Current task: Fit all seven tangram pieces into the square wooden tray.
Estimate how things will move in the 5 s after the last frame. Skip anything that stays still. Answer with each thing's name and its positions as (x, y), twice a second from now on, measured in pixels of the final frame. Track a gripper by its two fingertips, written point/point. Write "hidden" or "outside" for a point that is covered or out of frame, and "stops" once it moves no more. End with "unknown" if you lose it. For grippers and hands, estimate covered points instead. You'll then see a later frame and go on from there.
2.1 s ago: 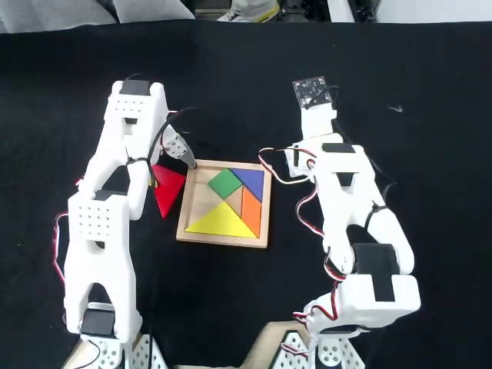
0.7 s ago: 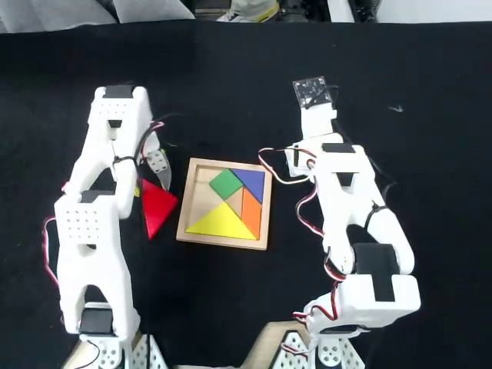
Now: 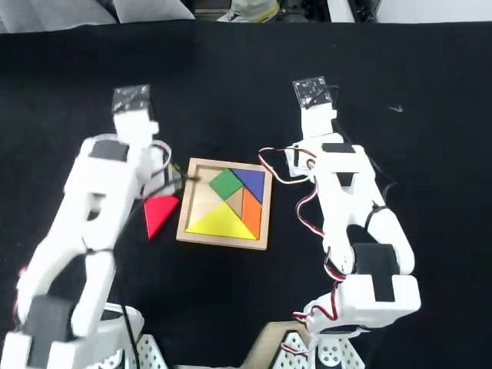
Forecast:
red triangle: (156, 206) (156, 206) (152, 208) (145, 210) (143, 211) (148, 207) (176, 188) (188, 188) (196, 190) (193, 189) (180, 196)
square wooden tray: (224, 204) (224, 204) (224, 204) (224, 204) (224, 204) (224, 204) (224, 204) (224, 204) (226, 204) (224, 204) (213, 206)
yellow triangle: (222, 224) (222, 224) (222, 224) (222, 224) (222, 224) (222, 224) (222, 224) (222, 224) (222, 224) (221, 224) (212, 226)
green square: (225, 184) (225, 184) (225, 184) (225, 184) (225, 184) (225, 184) (225, 184) (225, 184) (226, 184) (225, 184) (213, 187)
purple triangle: (252, 181) (252, 181) (252, 181) (252, 181) (252, 181) (252, 181) (252, 181) (252, 181) (253, 181) (252, 182) (241, 182)
orange parallelogram: (251, 211) (251, 211) (251, 211) (251, 211) (251, 211) (251, 211) (251, 211) (251, 211) (251, 211) (250, 213) (240, 213)
left gripper: (138, 194)/(183, 187) (144, 208)/(185, 203) (145, 212)/(188, 202) (137, 213)/(175, 201) (135, 213)/(160, 205) (141, 206)/(153, 203) (172, 183)/(184, 183) (184, 181)/(198, 184) (192, 181)/(206, 185) (187, 180)/(202, 183) (174, 190)/(188, 193)
right gripper: (307, 169)/(318, 168) (307, 169)/(318, 168) (307, 169)/(318, 168) (307, 169)/(318, 168) (307, 169)/(318, 168) (307, 169)/(318, 168) (309, 169)/(320, 167) (317, 168)/(327, 166) stops

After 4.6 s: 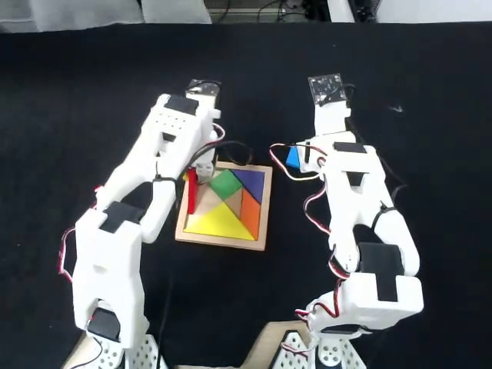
red triangle: (192, 188) (178, 198) (163, 208) (165, 207) (167, 207) (176, 206) (178, 206) (176, 206) stops
square wooden tray: (224, 204) (211, 206) (198, 208) stops
yellow triangle: (221, 224) (210, 227) (199, 229) stops
green square: (225, 184) (210, 187) (194, 190) stops
purple triangle: (252, 182) (238, 182) (224, 182) stops
orange parallelogram: (250, 213) (238, 213) (225, 213) stops
left gripper: (186, 180)/(201, 183) (171, 193)/(185, 195) (156, 205)/(170, 208) (158, 204)/(188, 206) (161, 204)/(206, 204) (172, 189)/(221, 191) (176, 183)/(224, 186) (176, 182)/(220, 186) (178, 179)/(221, 183) (181, 173)/(226, 178) (169, 192)/(212, 198)

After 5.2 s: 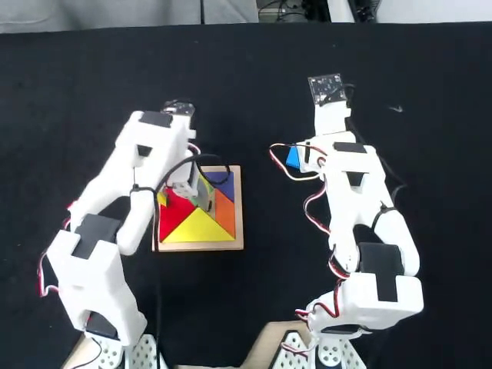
left gripper: (165, 204)/(208, 211) (163, 205)/(207, 211) (161, 204)/(205, 209) (166, 202)/(209, 206) (161, 203)/(205, 203) (130, 185)/(173, 173) (121, 180)/(163, 164) stops
right gripper: (318, 167)/(329, 165) (318, 167)/(329, 165) (318, 167)/(329, 165) (318, 167)/(329, 165) (318, 167)/(329, 165) (307, 160)/(323, 155) (302, 158)/(320, 150) (299, 162)/(317, 151) (295, 172)/(313, 159) stops

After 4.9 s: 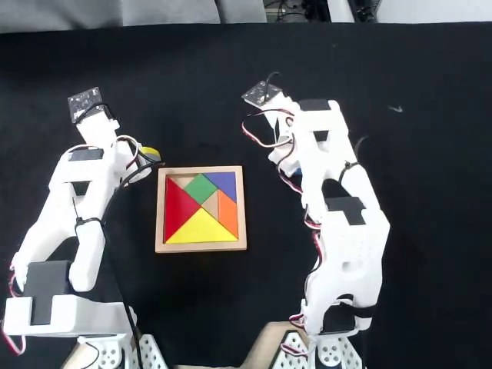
right gripper: (294, 170)/(310, 158) (296, 167)/(311, 155) (296, 175)/(311, 160) (295, 180)/(309, 164) (293, 178)/(308, 163) (291, 178)/(305, 162) (288, 178)/(302, 162) (288, 174)/(302, 159) (293, 169)/(307, 155) (294, 167)/(308, 153) (289, 168)/(303, 154)

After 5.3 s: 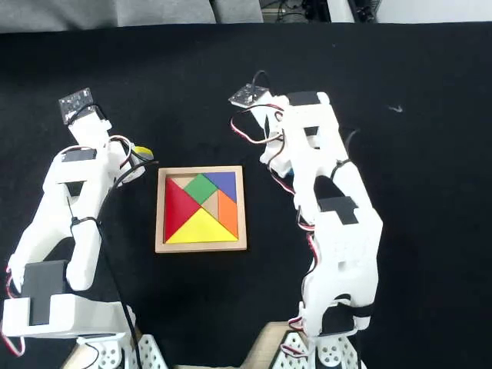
small blue triangle: (294, 167) (292, 168) (292, 168) (292, 168) (292, 168) hidden hidden hidden (288, 155) stops
right gripper: (285, 170)/(299, 155) (296, 164)/(309, 149) (311, 155)/(325, 141) (297, 162)/(310, 149) (290, 167)/(303, 153) (291, 166)/(304, 152) (295, 164)/(306, 149) (299, 163)/(308, 146) (303, 165)/(307, 144) (304, 163)/(306, 141) (294, 167)/(294, 146)

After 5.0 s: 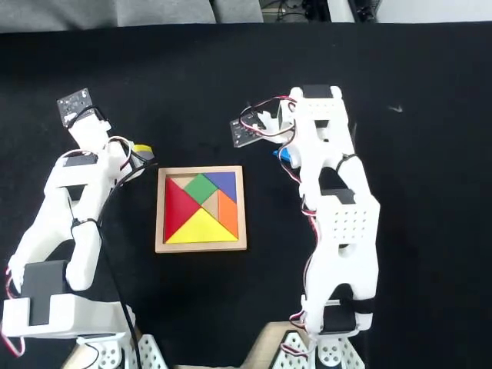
small blue triangle: (288, 155) (288, 155) (288, 155) (287, 155) (285, 157) hidden hidden hidden (184, 171) (183, 174) (182, 179)
left gripper: (112, 179)/(154, 158) (112, 179)/(154, 158) (112, 179)/(154, 158) (112, 179)/(154, 158) (96, 190)/(136, 166) (54, 216)/(93, 189) (46, 221)/(85, 193) stops
right gripper: (294, 167)/(294, 146) (293, 165)/(294, 147) (292, 165)/(293, 148) (292, 164)/(292, 149) (269, 165)/(270, 151) (216, 169)/(216, 155) (191, 180)/(191, 166) (185, 184)/(185, 167) (193, 164)/(200, 149) (185, 169)/(192, 154) (183, 175)/(186, 159)

